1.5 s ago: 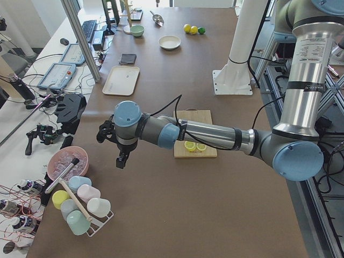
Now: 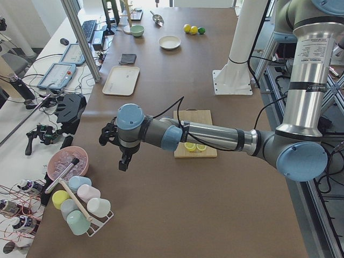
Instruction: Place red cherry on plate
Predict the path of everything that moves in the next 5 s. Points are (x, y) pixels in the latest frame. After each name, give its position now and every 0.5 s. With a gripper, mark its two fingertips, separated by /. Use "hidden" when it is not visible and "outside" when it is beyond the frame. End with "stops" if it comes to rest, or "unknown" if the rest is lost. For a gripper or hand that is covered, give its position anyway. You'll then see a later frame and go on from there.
robot's left gripper: (125, 168)/(133, 150) (125, 167)/(133, 150) (125, 167)/(133, 149) (125, 167)/(133, 150) (125, 167)/(133, 150) (125, 168)/(133, 150) (126, 169)/(134, 151) (127, 169)/(134, 151) (126, 169)/(134, 151) (124, 159)/(133, 142) (123, 149)/(133, 133)
robot's right gripper: (158, 10)/(159, 6) (158, 10)/(159, 6) (158, 10)/(159, 6) (158, 10)/(159, 6) (158, 10)/(159, 6) (158, 10)/(159, 6) (158, 10)/(159, 6) (158, 10)/(159, 6) (158, 10)/(159, 6) (155, 15)/(156, 11) (154, 25)/(155, 21)

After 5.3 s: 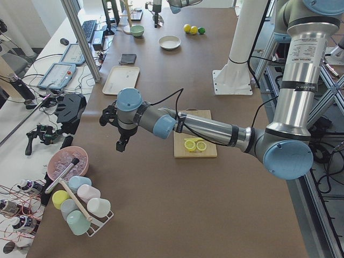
cream round plate: (169, 42) (169, 42) (169, 42) (168, 42) (165, 45) (161, 52) (156, 58) (158, 65) (162, 72) (167, 80) (167, 80)
robot's left gripper: (122, 149)/(131, 134) (123, 152)/(131, 136) (124, 154)/(132, 138) (124, 154)/(132, 138) (124, 154)/(132, 138) (123, 153)/(132, 137) (123, 153)/(132, 137) (123, 154)/(131, 138) (123, 154)/(131, 138) (123, 153)/(131, 137) (124, 138)/(130, 122)
robot's right gripper: (156, 30)/(157, 26) (164, 38)/(162, 34) (166, 40)/(165, 36) (166, 40)/(165, 39) (164, 39)/(164, 39) (160, 36)/(160, 36) (155, 49)/(155, 49) (160, 66)/(160, 66) (166, 73)/(166, 73) (166, 73)/(166, 72) (160, 64)/(161, 60)

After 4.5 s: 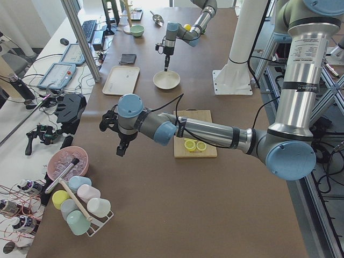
dark red cherry pair: hidden hidden hidden (189, 127) (189, 127) (189, 127) (189, 127) (182, 118) (174, 108) (168, 95) (165, 79)
robot's left gripper: (123, 153)/(131, 137) (124, 138)/(130, 122) (143, 120)/(145, 106) (163, 122)/(163, 110) (179, 125)/(178, 115) (185, 129)/(184, 120) (187, 129)/(186, 124) (187, 126)/(186, 126) (178, 118)/(178, 118) (163, 91)/(163, 90) (163, 78)/(163, 78)
robot's right gripper: (166, 73)/(166, 72) (160, 64)/(161, 60) (155, 49)/(156, 45) (154, 45)/(154, 41) stops

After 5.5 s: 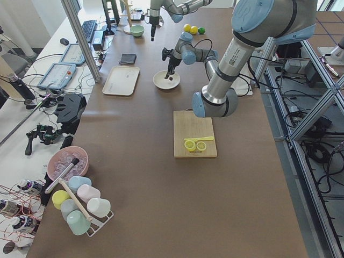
robot's left gripper: (167, 77)/(167, 77) (169, 78)/(169, 76) (160, 75)/(161, 67) (137, 87)/(144, 78) (121, 112)/(128, 101) (116, 146)/(121, 130) (120, 156)/(126, 139) (129, 171)/(135, 153) (130, 177)/(135, 158) stops
robot's right gripper: (153, 44)/(154, 39) (153, 43)/(154, 39) (152, 40)/(153, 36) (154, 30)/(154, 25) (158, 16)/(158, 12) (162, 11)/(163, 7) (162, 8)/(163, 4) stops

